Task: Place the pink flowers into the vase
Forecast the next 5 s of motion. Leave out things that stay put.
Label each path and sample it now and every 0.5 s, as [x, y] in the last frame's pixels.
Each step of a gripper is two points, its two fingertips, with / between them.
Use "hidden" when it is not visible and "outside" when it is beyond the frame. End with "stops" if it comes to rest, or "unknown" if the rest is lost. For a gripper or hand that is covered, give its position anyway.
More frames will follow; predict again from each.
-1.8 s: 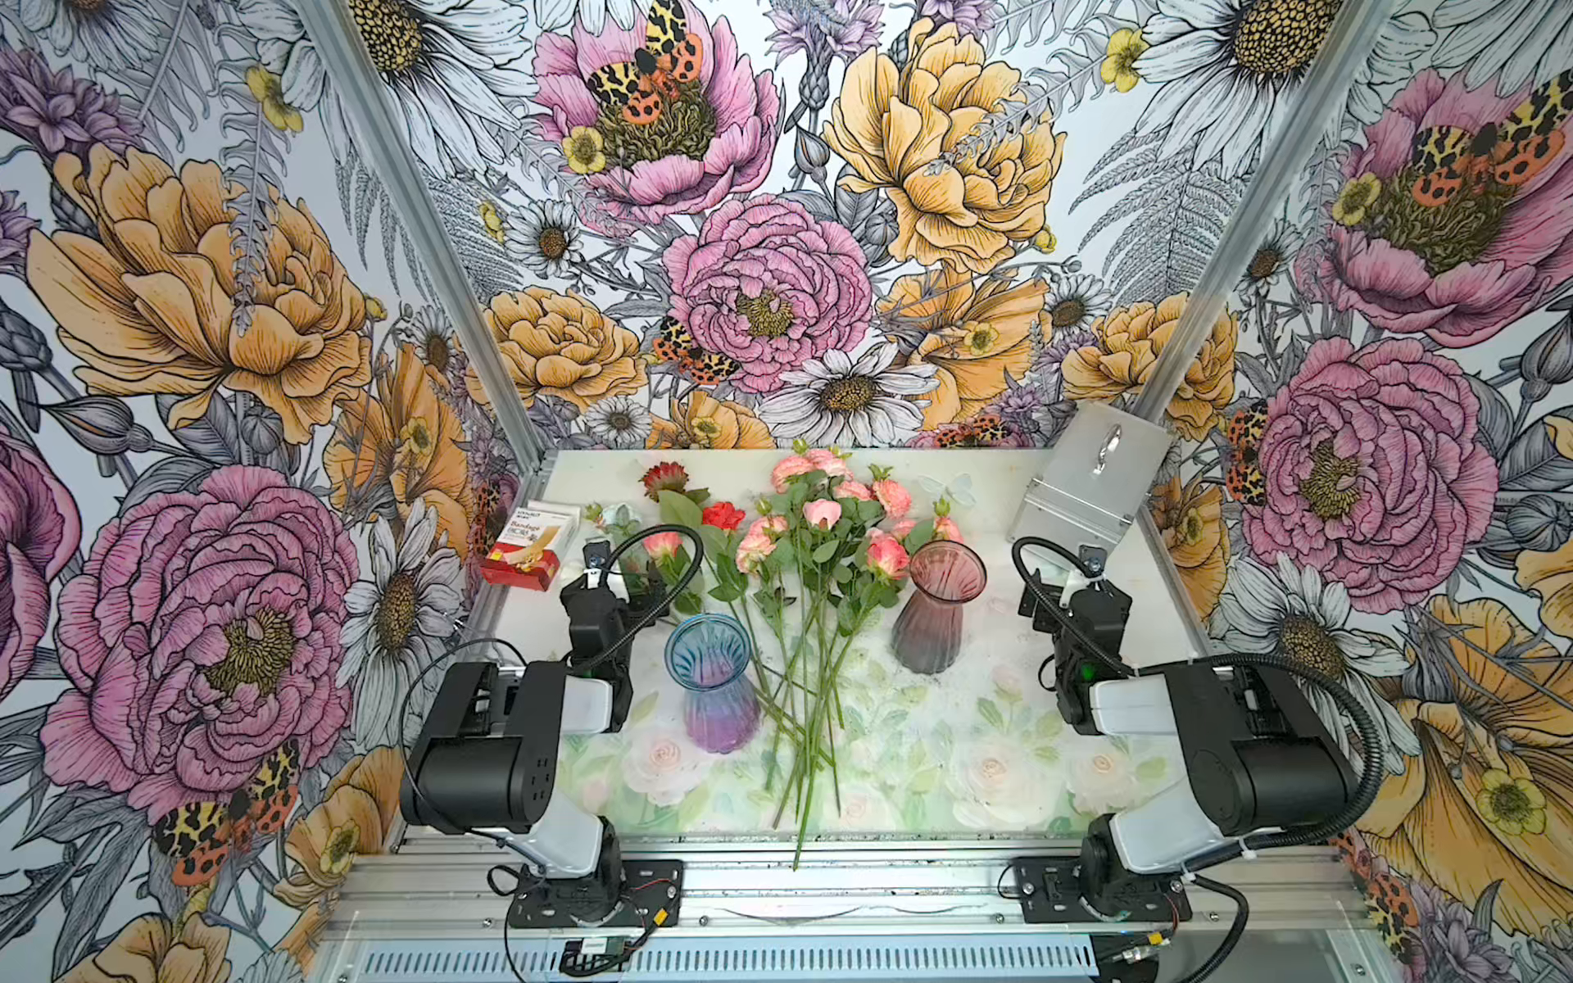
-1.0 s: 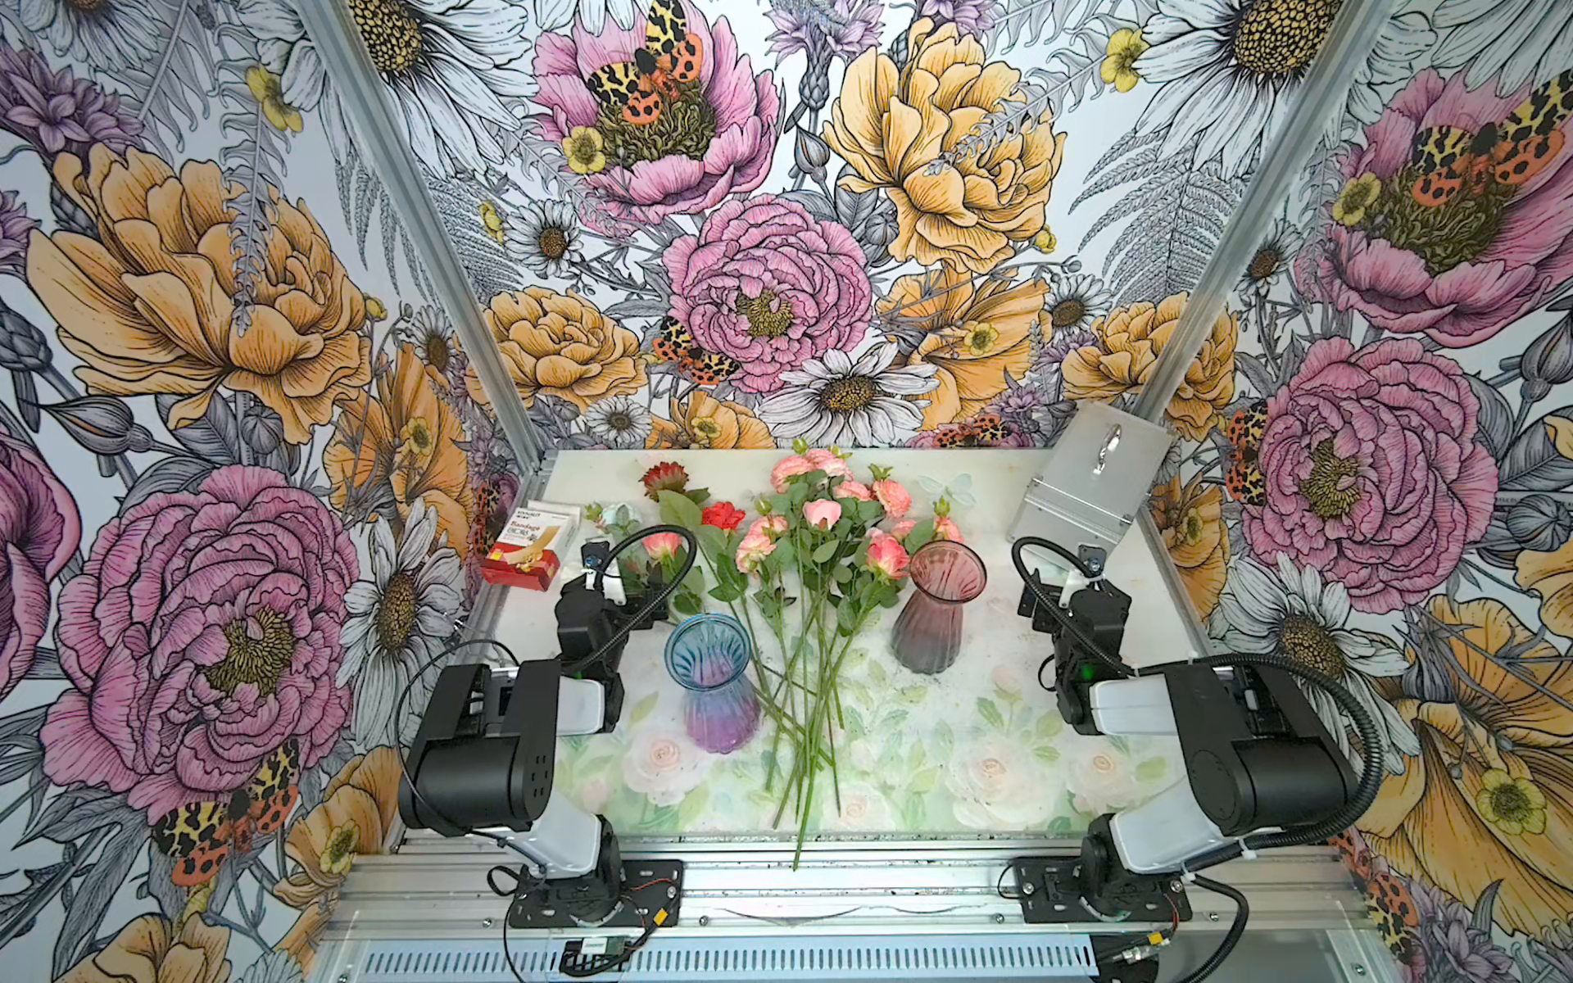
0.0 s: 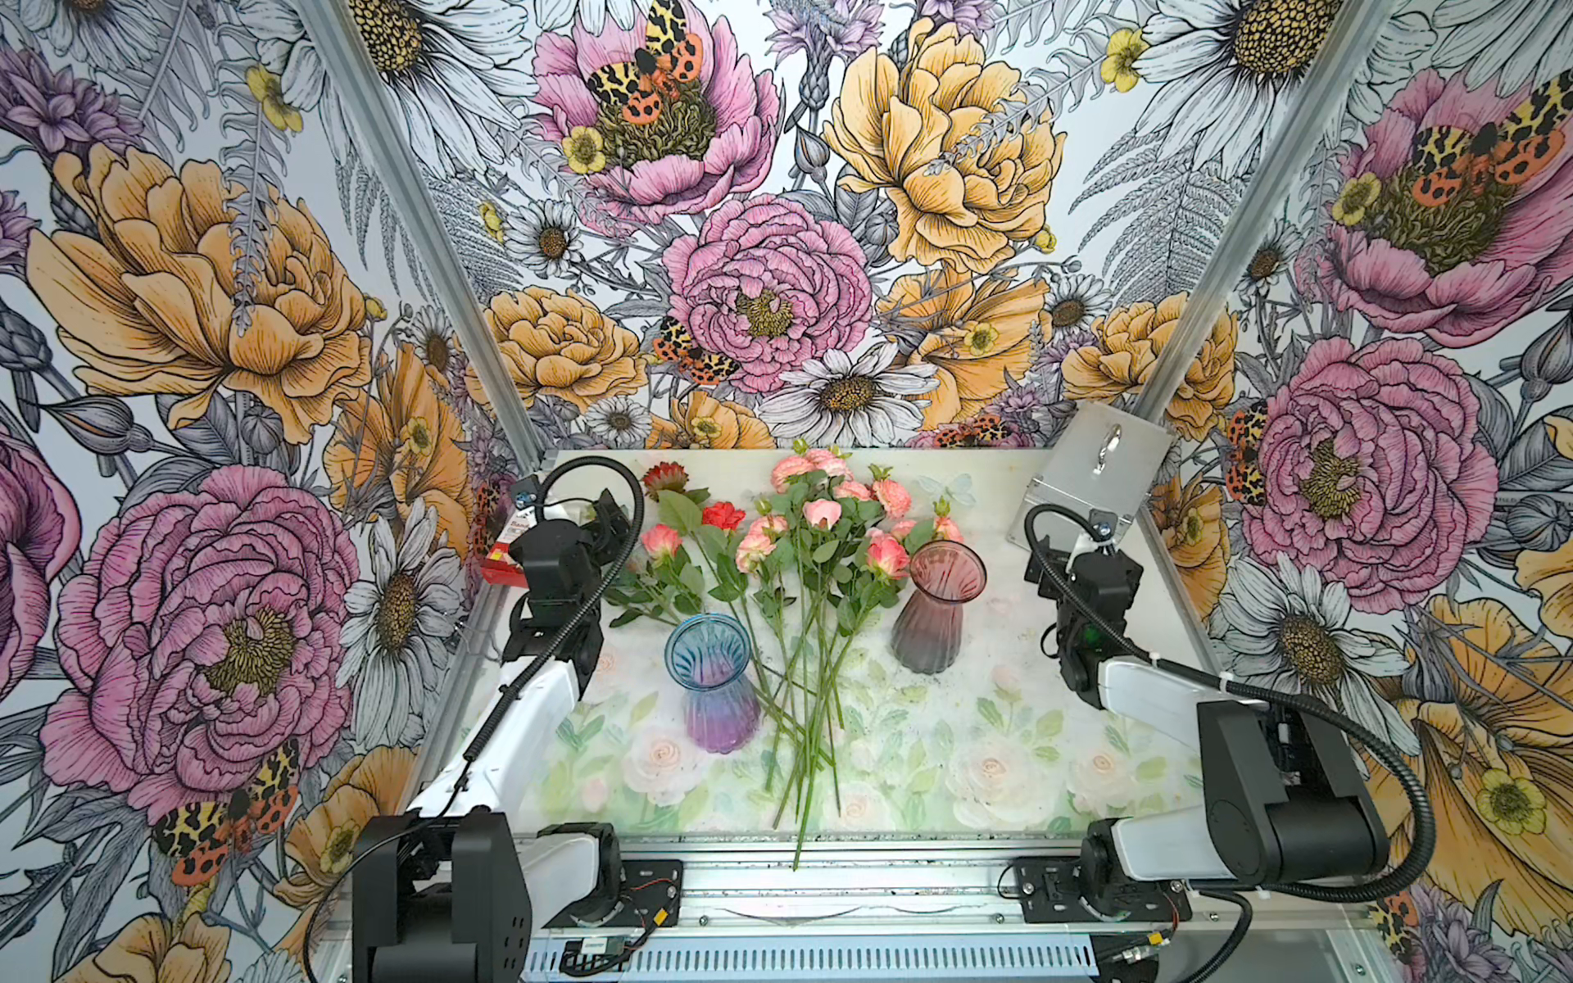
dusky pink glass vase: [936, 607] [936, 607] [936, 607] [936, 607] [936, 607] [935, 607] [937, 604] [995, 587] [1022, 580] stops
left gripper: [580, 504]/[622, 516] [703, 458]/[731, 470] [822, 480]/[840, 496] [872, 505]/[886, 528] [881, 525]/[891, 550] [884, 540]/[895, 563] [885, 543]/[897, 565] [892, 538]/[904, 560] [900, 536]/[914, 558] [900, 536]/[914, 558] [890, 526]/[902, 548]
right gripper: [1045, 573]/[1074, 565] [1037, 519]/[1057, 497] [1004, 531]/[1018, 507] [968, 564]/[979, 540] [954, 573]/[962, 550] [946, 576]/[952, 562] [949, 578]/[954, 568] [1013, 568]/[1018, 558] [1050, 558]/[1054, 548] [1052, 550]/[1057, 541] [1042, 543]/[1057, 516]

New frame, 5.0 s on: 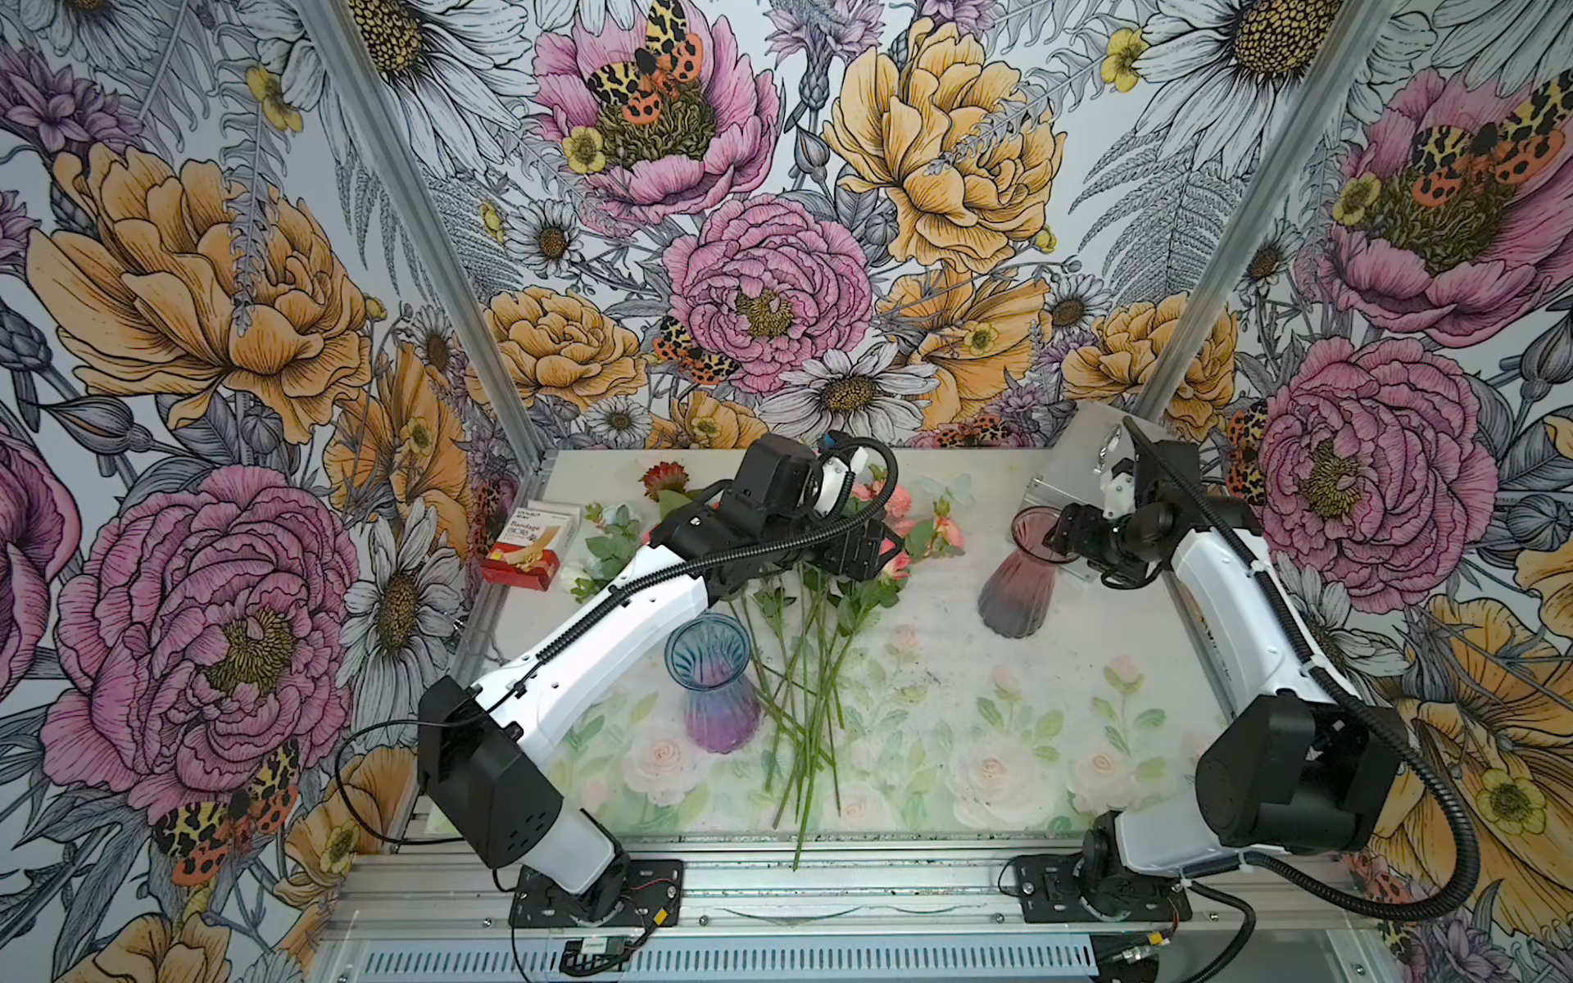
blue and purple glass vase: [713, 681] [713, 681] [713, 681] [713, 681] [713, 681] [713, 683] [709, 660] [727, 640] [844, 580] [948, 584] [951, 619]
left gripper: [890, 526]/[902, 548] [802, 469]/[821, 481] [723, 440]/[747, 445] [667, 485]/[693, 490] [621, 522]/[648, 527] [619, 523]/[646, 528] [619, 523]/[646, 528] [631, 525]/[658, 530] [702, 520]/[725, 528] [764, 520]/[784, 529] [777, 523]/[796, 536]
right gripper: [1042, 543]/[1057, 516] [1014, 515]/[1029, 489] [958, 513]/[973, 493] [826, 584]/[844, 581] [718, 640]/[739, 651] [705, 651]/[720, 659] [711, 640]/[721, 647] [736, 619]/[746, 626] [862, 566]/[870, 564] [969, 569]/[976, 564] [971, 602]/[978, 597]

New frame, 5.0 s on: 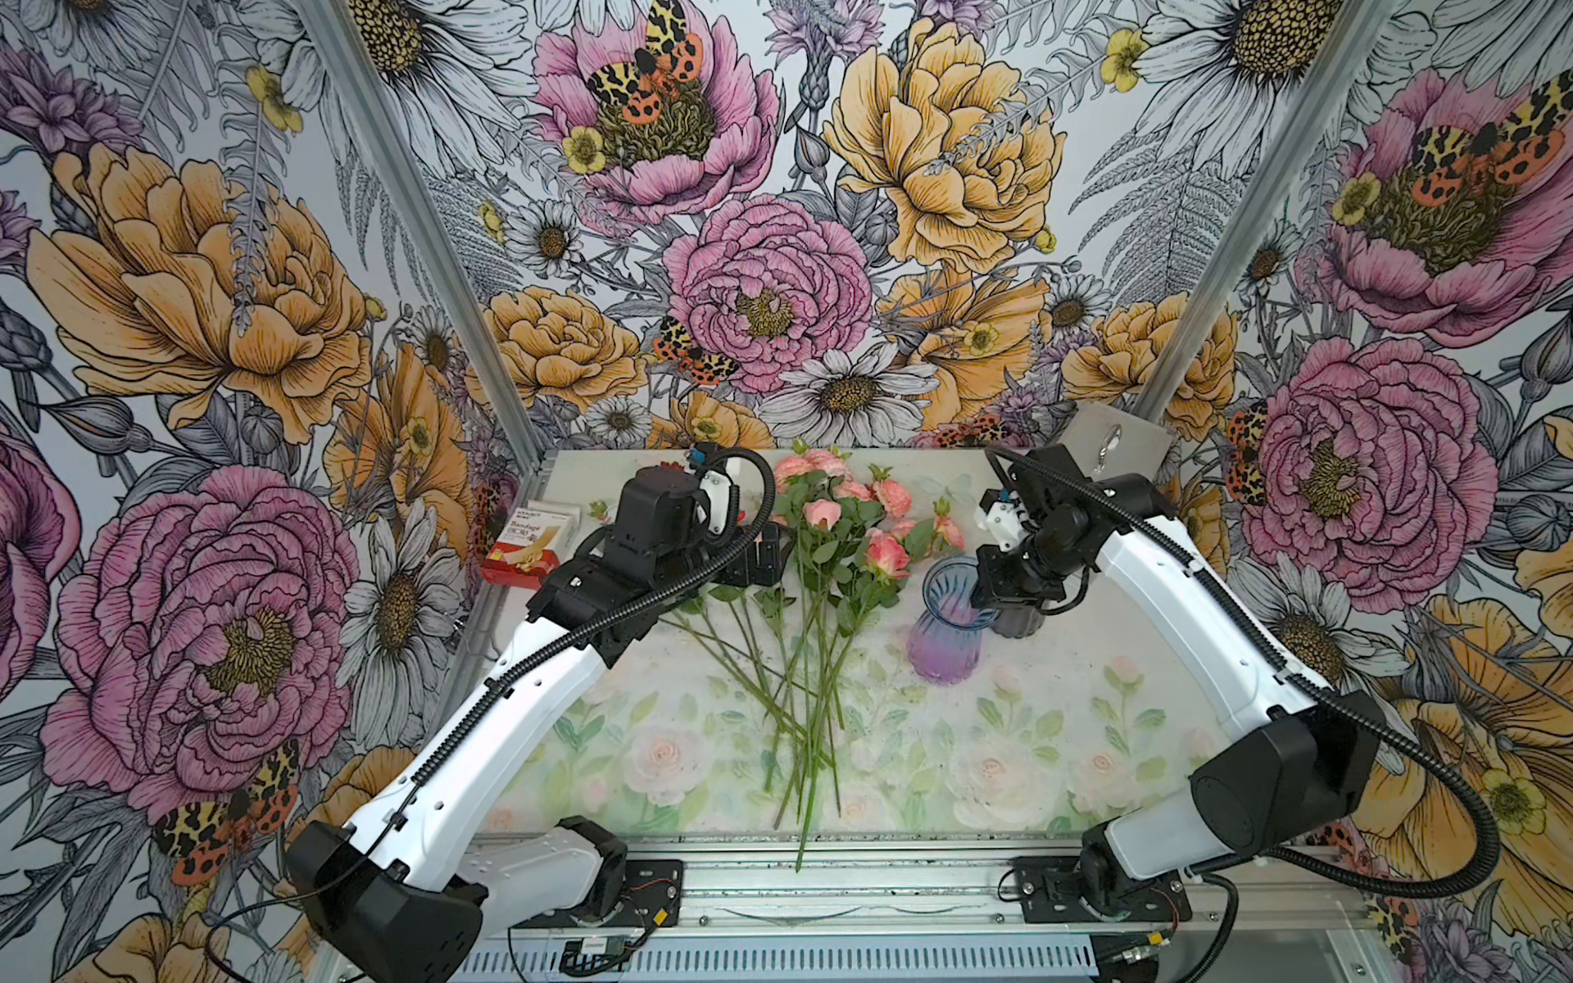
left gripper: [777, 523]/[796, 536] [789, 536]/[806, 548] [791, 538]/[809, 550] [752, 512]/[773, 524] [714, 485]/[737, 497] [727, 501]/[747, 515] [775, 545]/[786, 564] [812, 575]/[820, 596] [799, 576]/[821, 584] stops
right gripper: [971, 602]/[978, 597] [961, 605]/[968, 597] [946, 578]/[959, 546] [912, 542]/[925, 512] [879, 506]/[891, 478] [865, 478]/[877, 451] [865, 455]/[877, 428] [874, 440]/[886, 413] [904, 454]/[918, 427] stops

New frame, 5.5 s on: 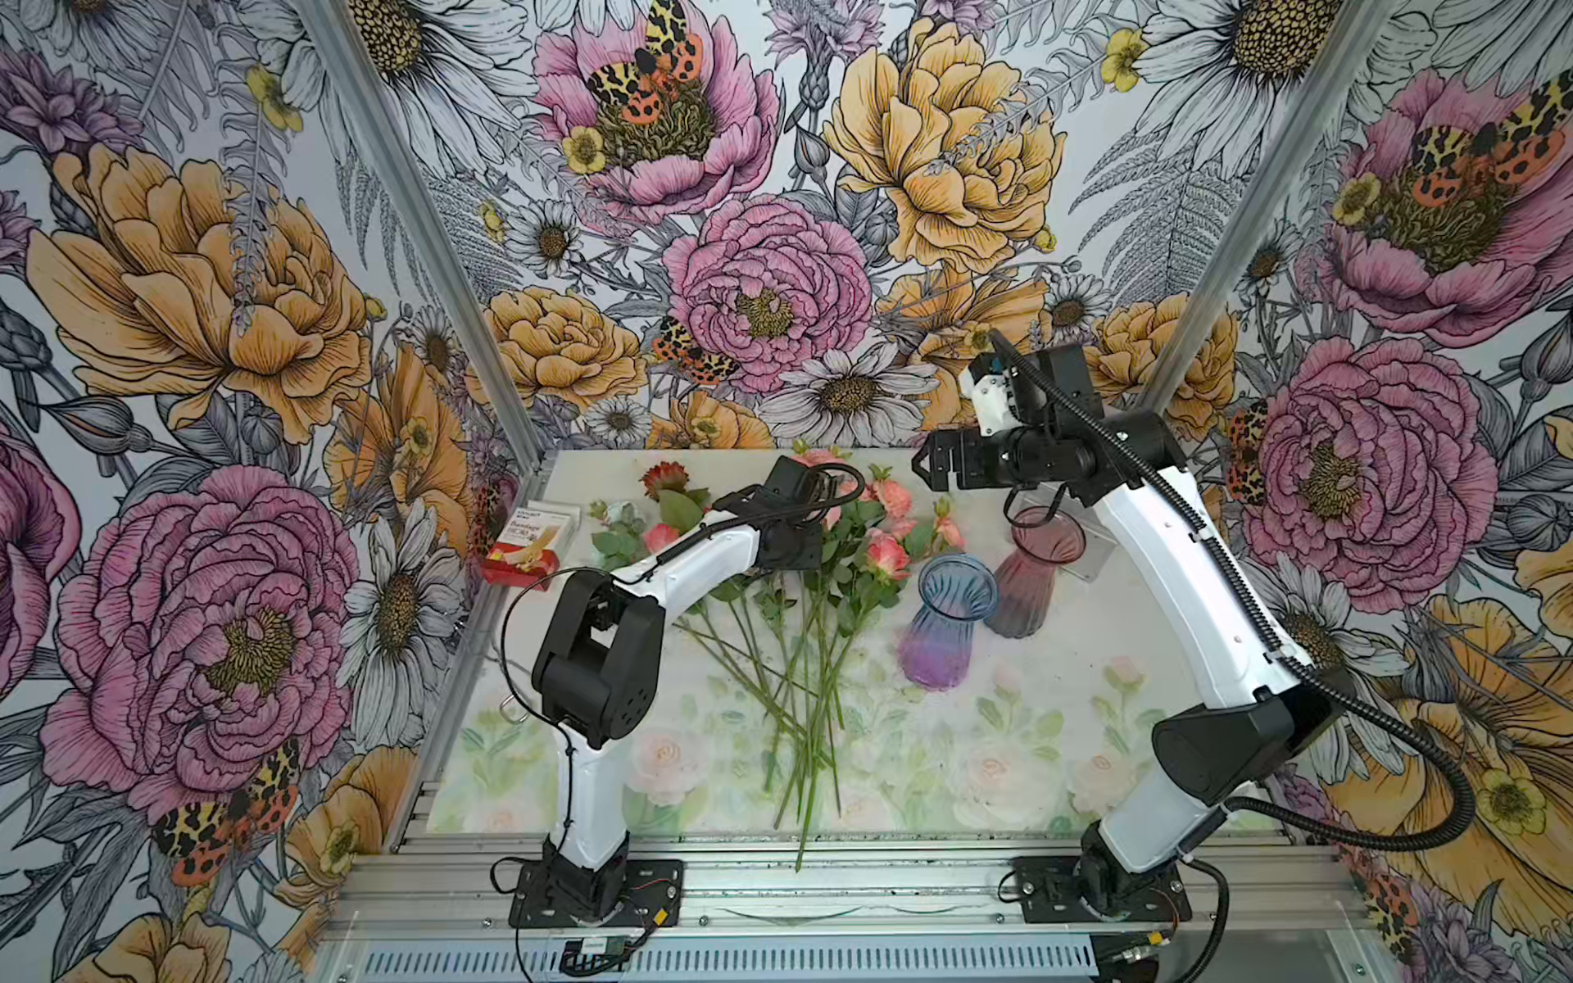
pink two-bloom flower with bud: [804, 573] [804, 573] [804, 573] [801, 566] [795, 505] [807, 416] [843, 384] [877, 388] [892, 387] [954, 336] [1128, 212]
left gripper: [799, 560]/[826, 565] [797, 573]/[822, 576] [802, 581]/[815, 581] [805, 576]/[814, 576] [795, 533]/[802, 535] [804, 478]/[813, 480] [842, 464]/[851, 468] [874, 474]/[884, 479] [893, 479]/[900, 487] [895, 488]/[899, 504] [857, 499]/[864, 516]
right gripper: [909, 464]/[924, 440] [915, 464]/[930, 440] [915, 468]/[930, 444] [914, 474]/[929, 451] [914, 473]/[929, 452] [898, 458]/[914, 444] [879, 443]/[895, 431] [867, 437]/[882, 424] [861, 438]/[873, 430] [910, 402]/[917, 396] [1042, 313]/[1049, 306]

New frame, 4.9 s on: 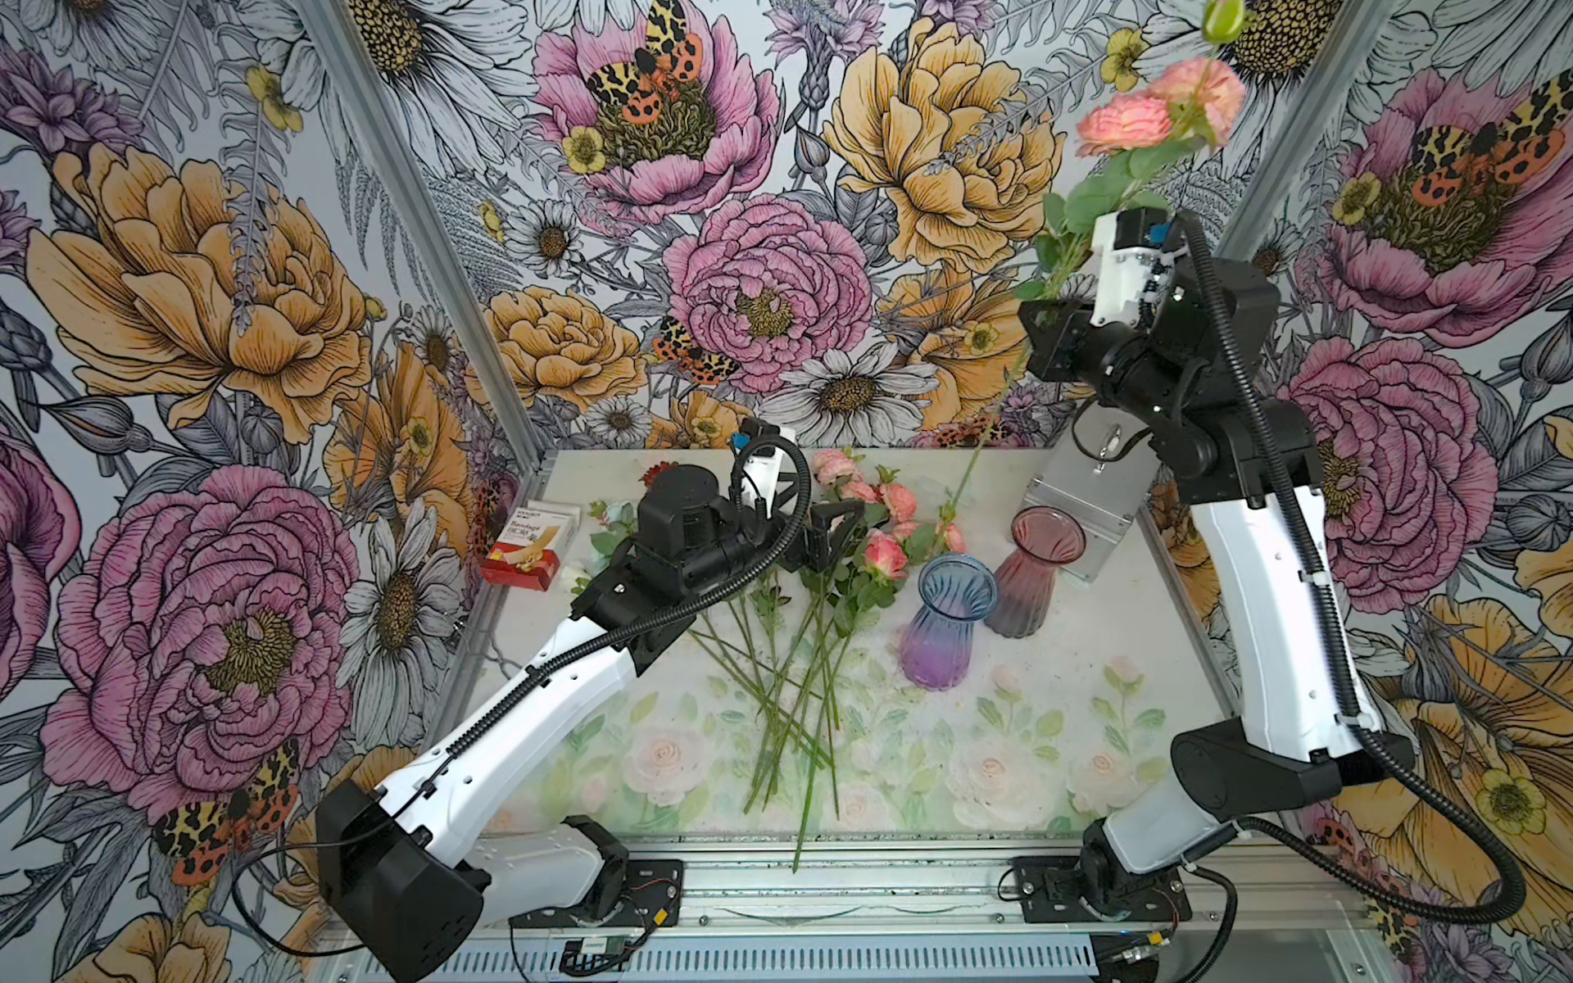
pink two-bloom flower with bud: [1101, 211] [1303, 216] [1198, 329] [1145, 380] [1124, 387] stops
left gripper: [858, 499]/[865, 516] [850, 501]/[858, 519] [845, 508]/[852, 526] [842, 532]/[847, 554] [835, 554]/[840, 580] [833, 565]/[841, 592] [822, 580]/[839, 595] [811, 595]/[838, 597] [811, 584]/[833, 587] [815, 580]/[826, 582] [817, 571]/[825, 573]
right gripper: [1020, 315]/[1027, 307] [1187, 302]/[1195, 295] [1122, 406]/[1129, 399] [1085, 441]/[1092, 434] [1071, 441]/[1081, 424] [1059, 452]/[1077, 415] [974, 453]/[993, 431] [890, 455]/[909, 447] stops

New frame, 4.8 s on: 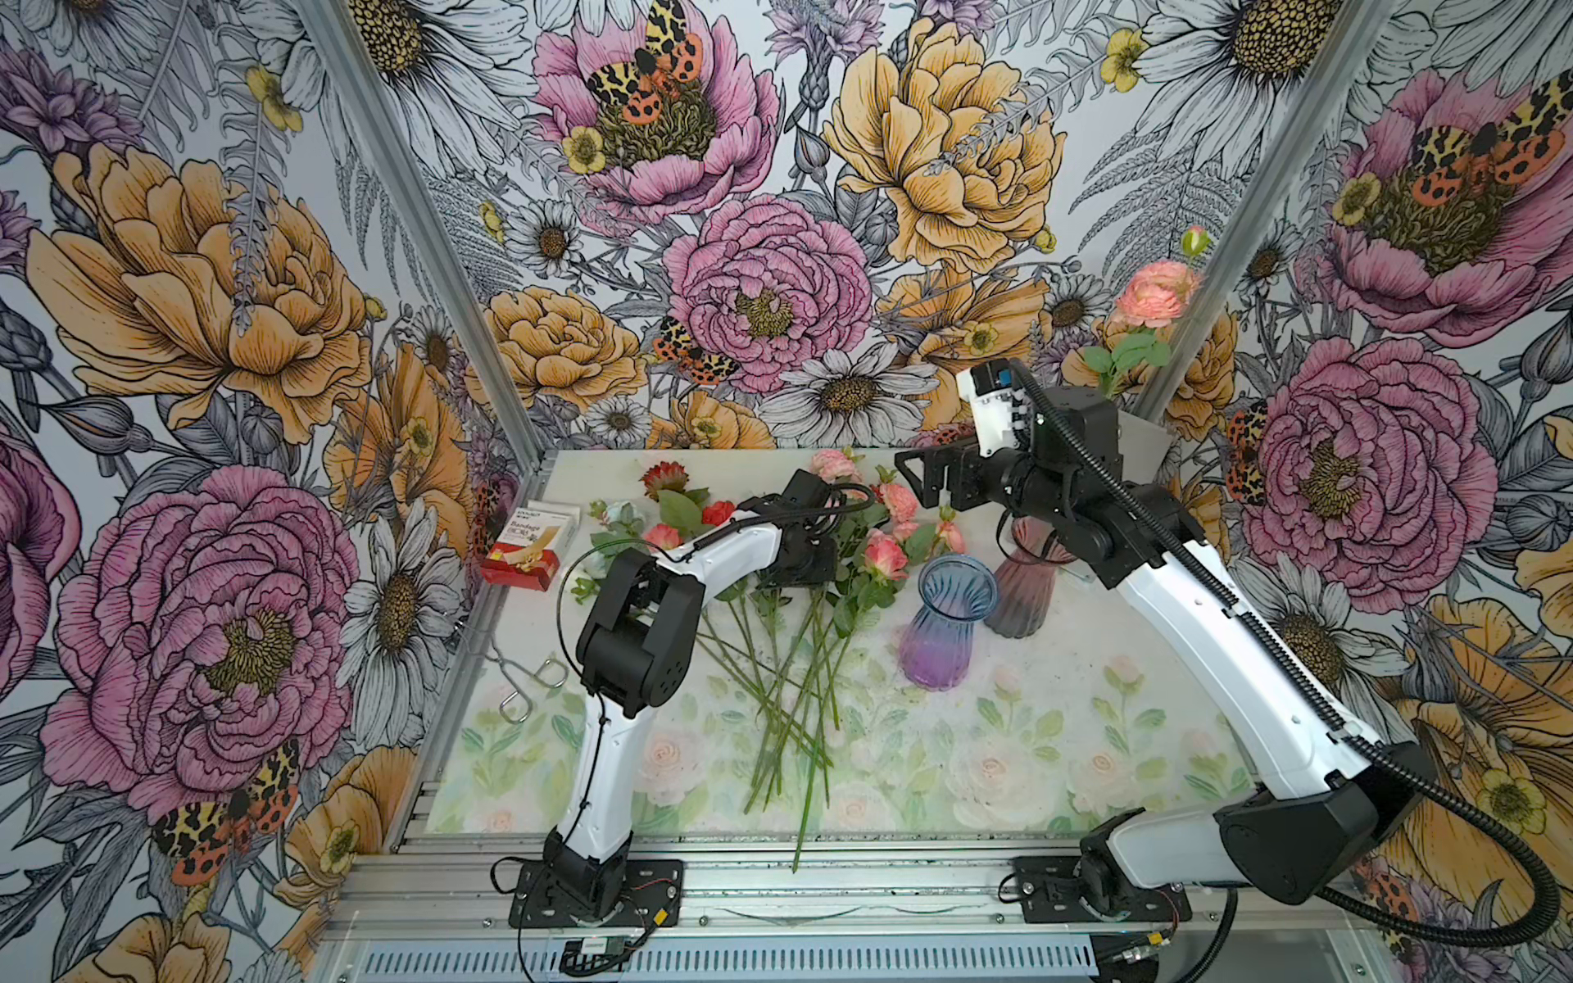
light pink rose: [818, 609] [809, 555] [796, 455] [830, 442] [837, 442] [846, 442] [853, 435] [939, 355] [1154, 269] [1139, 346] [1187, 300]
left gripper: [816, 580]/[823, 582] [807, 534]/[815, 536] [787, 452]/[794, 454] [815, 445]/[823, 447] [822, 445]/[830, 447] [823, 439]/[838, 446] [817, 420]/[835, 434] [764, 414]/[791, 419] [829, 463]/[849, 476] [844, 480]/[861, 495] [853, 491]/[870, 509]
right gripper: [892, 457]/[912, 450] [888, 466]/[907, 458] [870, 489]/[890, 478] [833, 498]/[852, 485] [822, 484]/[842, 471] [831, 469]/[841, 462] [838, 461]/[846, 456] [922, 400]/[930, 395] [1105, 328]/[1113, 320] [1099, 406]/[1107, 398] [1140, 342]/[1148, 334]

